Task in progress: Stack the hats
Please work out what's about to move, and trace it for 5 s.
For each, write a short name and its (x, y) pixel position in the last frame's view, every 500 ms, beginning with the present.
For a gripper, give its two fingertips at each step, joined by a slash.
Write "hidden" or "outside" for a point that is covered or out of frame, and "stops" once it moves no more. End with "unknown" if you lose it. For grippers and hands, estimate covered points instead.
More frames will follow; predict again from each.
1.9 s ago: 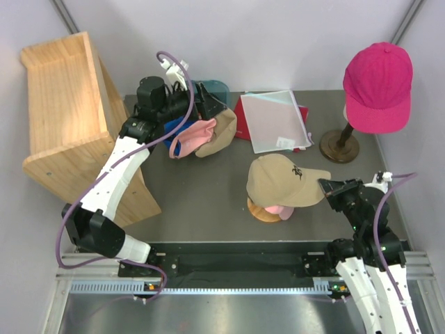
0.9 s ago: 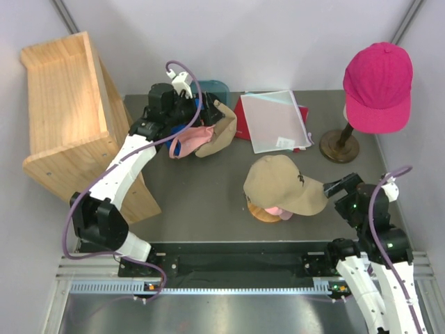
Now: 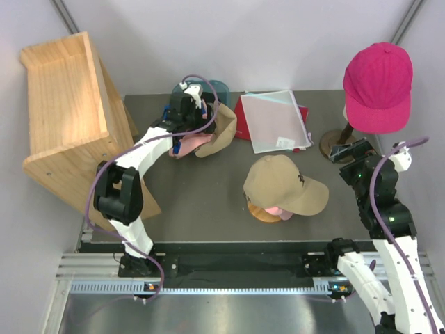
light pink cap: (193, 138) (193, 138) (196, 134) (203, 126) (209, 116) (213, 108) (219, 97) (231, 84) (252, 117) (256, 146) (245, 166)
blue cap: (184, 127) (184, 127) (185, 127) (189, 127) (194, 125) (194, 124) (196, 122) (202, 122) stops
robot's left gripper: (195, 125)/(215, 126) (194, 116)/(215, 119) (209, 121)/(209, 121) (206, 104)/(206, 104) (205, 93)/(205, 93) (206, 79)/(206, 79) (216, 69)/(216, 69) (229, 48)/(229, 48) (257, 80)/(257, 80) (280, 117)/(280, 117) (262, 133)/(262, 133)
robot's right gripper: (334, 147)/(351, 167) (333, 143)/(350, 162) (333, 141)/(350, 160) (324, 134)/(344, 150) (318, 128)/(338, 142) (317, 127)/(337, 141) (316, 127)/(336, 140) (300, 104)/(313, 112) (289, 101)/(293, 94) (298, 135)/(297, 113) (299, 132)/(287, 116)

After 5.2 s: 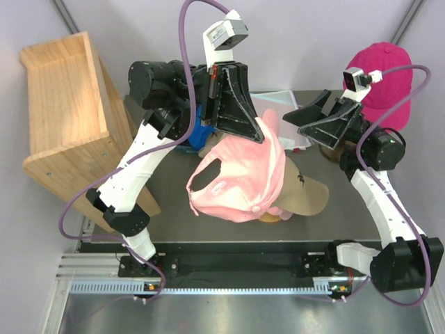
light pink cap: (241, 173) (256, 163) (251, 137) (252, 141) (253, 146) (255, 152) (262, 152) (269, 163) (271, 177) (273, 179) (274, 181)
robot's left gripper: (263, 137)/(263, 137) (270, 132)/(270, 132) (259, 108)/(259, 108) (253, 94)/(253, 94) (229, 76)/(225, 75) (210, 72)/(221, 69) (232, 84)/(250, 88) (240, 91)/(259, 95) (238, 94)/(258, 98) (236, 99)/(257, 103) (236, 101)/(256, 105)
robot's right gripper: (298, 128)/(285, 115) (295, 124)/(277, 117) (299, 137)/(285, 133) (288, 147)/(285, 146) (287, 151)/(287, 151) (288, 156)/(288, 156) (289, 155)/(289, 155) (300, 167)/(300, 167) (302, 182)/(302, 182) (305, 190)/(305, 190) (305, 193)/(305, 193)

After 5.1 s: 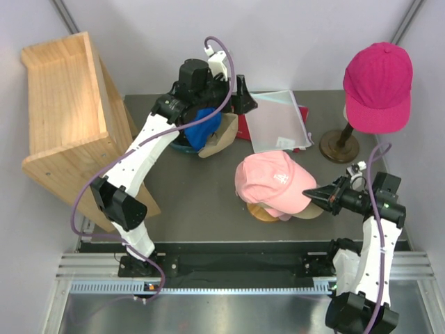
blue cap: (202, 122) (202, 122) (202, 122) (202, 122) (203, 121) (206, 116) (208, 110) (221, 94) (239, 73) (252, 62) (254, 70)
robot's left gripper: (236, 101)/(257, 105) (240, 103)/(260, 105) (238, 107)/(257, 109) (225, 107)/(245, 109) (206, 114)/(229, 117) (215, 116)/(215, 116) (209, 93)/(209, 93) (223, 55)/(223, 55) (244, 19)/(244, 19) (253, 17)/(253, 17) (256, 22)/(256, 22)
robot's right gripper: (305, 194)/(305, 194) (309, 192)/(309, 192) (314, 202)/(314, 202) (325, 191)/(338, 210) (346, 156)/(359, 175) (351, 140)/(364, 159) (370, 110)/(383, 128) (360, 86)/(368, 98) (298, 90)/(293, 103) (283, 91)/(269, 107) (281, 85)/(264, 101)

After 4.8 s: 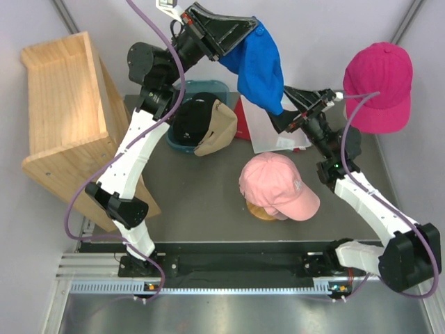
blue cap: (256, 65) (250, 77) (255, 86) (259, 86) (282, 79) (316, 54) (362, 33) (390, 47) (391, 58) (390, 70) (388, 81)
robot's left gripper: (256, 19)/(256, 19) (253, 32)/(253, 32) (243, 37)/(243, 37) (232, 47)/(232, 47) (200, 57)/(218, 55) (194, 61)/(214, 58) (193, 67)/(213, 64) (192, 70)/(212, 68) (193, 73)/(212, 70) (192, 74)/(211, 71) (192, 77)/(211, 73)
robot's right gripper: (282, 87)/(265, 104) (282, 82)/(266, 94) (285, 81)/(276, 87) (287, 83)/(287, 83) (310, 74)/(310, 75) (329, 41)/(329, 41) (380, 23)/(381, 23) (418, 49)/(418, 50) (419, 66)/(419, 67) (418, 81)/(418, 81) (410, 103)/(410, 103)

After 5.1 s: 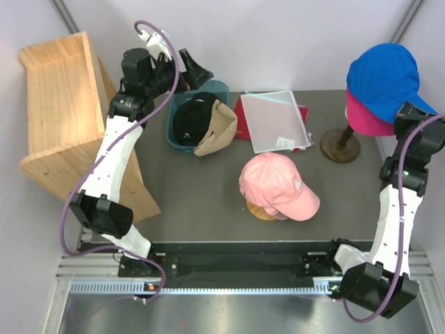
tan cap with dark logo: (218, 129) (218, 129) (218, 130) (219, 130) (224, 117) (230, 87) (232, 71) (235, 74) (247, 77) (259, 91) (262, 120)
robot's left gripper: (192, 78)/(211, 74) (192, 79)/(211, 76) (205, 100)/(228, 104) (219, 132)/(236, 135) (235, 116)/(236, 116) (224, 53)/(225, 53) (225, 38)/(225, 38) (226, 41)/(226, 41) (222, 52)/(222, 52) (198, 66)/(213, 60) (192, 69)/(210, 64)
robot's right gripper: (408, 106)/(408, 106) (404, 106)/(406, 128) (423, 117)/(432, 147) (416, 117)/(427, 146) (407, 101)/(420, 125) (293, 73)/(303, 81) (273, 75)/(265, 86) (264, 72)/(253, 82) (268, 76)/(268, 76) (304, 69)/(304, 69) (277, 123)/(277, 123)

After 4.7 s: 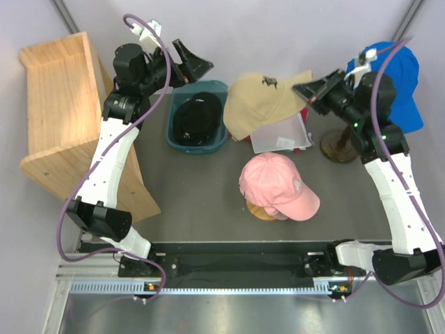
light pink cap: (277, 186) (277, 186) (278, 186) (280, 189) (283, 194) (284, 195) (280, 193) (268, 178) (269, 180) stops
tan cap with dark logo: (263, 103) (261, 136) (262, 162) (271, 173) (282, 177) (286, 179) (282, 177) (268, 163) (271, 166) (273, 168) (274, 169)
pink head stand with wooden base: (268, 197) (268, 197) (268, 197) (270, 197) (273, 199) (273, 199) (271, 196) (259, 184) (262, 185) stops
robot's left gripper: (193, 69)/(211, 64) (192, 69)/(210, 64) (192, 75)/(211, 70) (190, 79)/(209, 73) (190, 83)/(209, 77) (191, 84)/(209, 79) (191, 85)/(209, 79) (190, 85)/(209, 79) (191, 87)/(210, 82) (191, 91)/(210, 86) (205, 105)/(226, 104)
robot's right gripper: (294, 87)/(294, 87) (275, 131)/(275, 132) (293, 155)/(293, 155) (303, 168)/(304, 168) (314, 179)/(314, 179) (317, 186)/(318, 186) (314, 186)/(314, 186) (297, 166)/(297, 166) (306, 174)/(306, 174) (305, 176)/(307, 178) (316, 178)/(335, 195)

